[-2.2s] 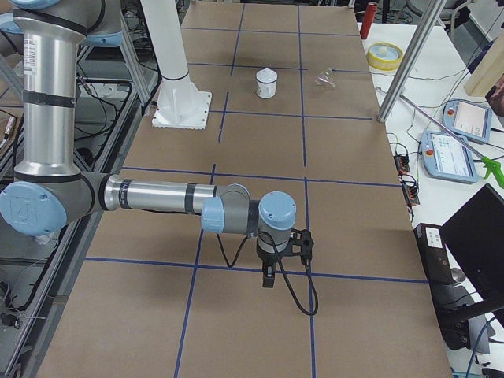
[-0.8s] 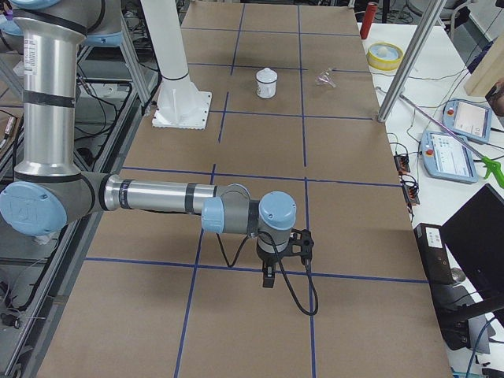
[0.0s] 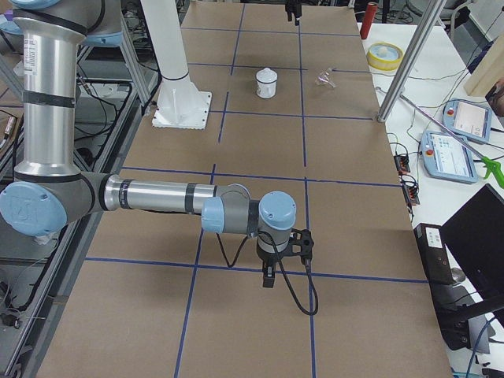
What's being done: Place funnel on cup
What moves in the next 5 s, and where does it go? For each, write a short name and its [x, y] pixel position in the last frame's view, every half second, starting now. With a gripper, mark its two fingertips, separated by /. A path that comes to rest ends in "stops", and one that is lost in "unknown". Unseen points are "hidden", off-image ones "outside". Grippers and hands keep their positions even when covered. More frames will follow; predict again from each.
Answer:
white cup lid with knob: [267, 74] [267, 74] [267, 74] [267, 74] [267, 74] [267, 74] [271, 68] [274, 61] [276, 57] [273, 63] [270, 68]
robot's left gripper: [288, 25]/[295, 29] [279, 47]/[287, 53] [267, 61]/[275, 69] [264, 67]/[271, 75] [264, 70]/[269, 76] [265, 72]/[268, 75] [270, 61]/[274, 64] [277, 49]/[281, 51] [274, 57]/[277, 59] [268, 67]/[271, 69] [265, 66]/[271, 70]

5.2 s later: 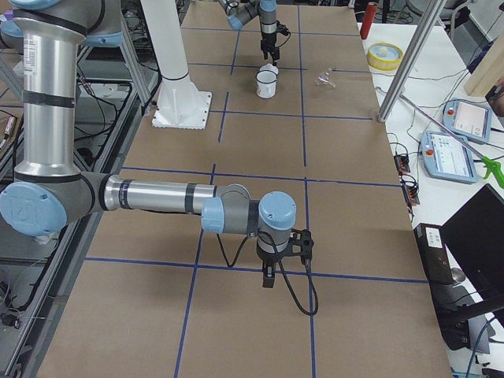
robot's left gripper: [267, 62]/[274, 67] [287, 46]/[296, 51] [305, 46]/[316, 50] [315, 50]/[329, 46] [325, 55]/[339, 47] [321, 66]/[335, 58] [320, 69]/[333, 62] [321, 71]/[334, 65] [324, 74]/[336, 67] [327, 75]/[332, 72] [330, 71]/[331, 71]

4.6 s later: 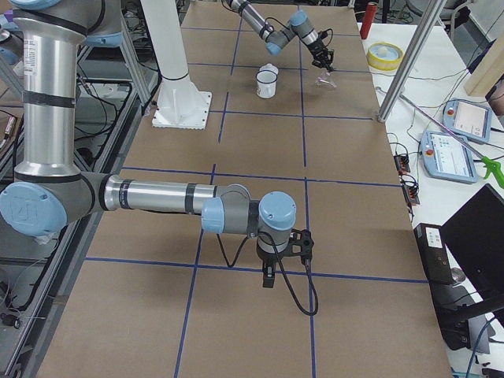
clear funnel: [325, 78] [326, 72] [309, 65] [289, 59] [271, 54] [267, 61] [263, 68] [261, 72] stops
robot's left gripper: [328, 75]/[331, 73] [331, 69]/[332, 69] [320, 56]/[320, 56] [297, 47]/[298, 47] [281, 58]/[282, 58] [274, 71]/[275, 71] [268, 79]/[269, 80] [269, 81]/[269, 81] stops

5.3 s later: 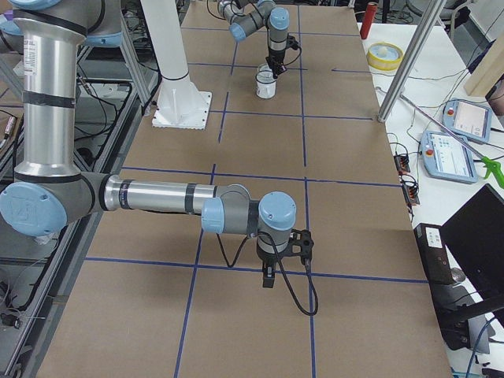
robot's left gripper: [273, 80]/[274, 80] [273, 79]/[276, 82] [273, 68]/[282, 78] [287, 46]/[294, 56] [294, 21]/[297, 29] outside/[285, 1] outside outside outside outside outside

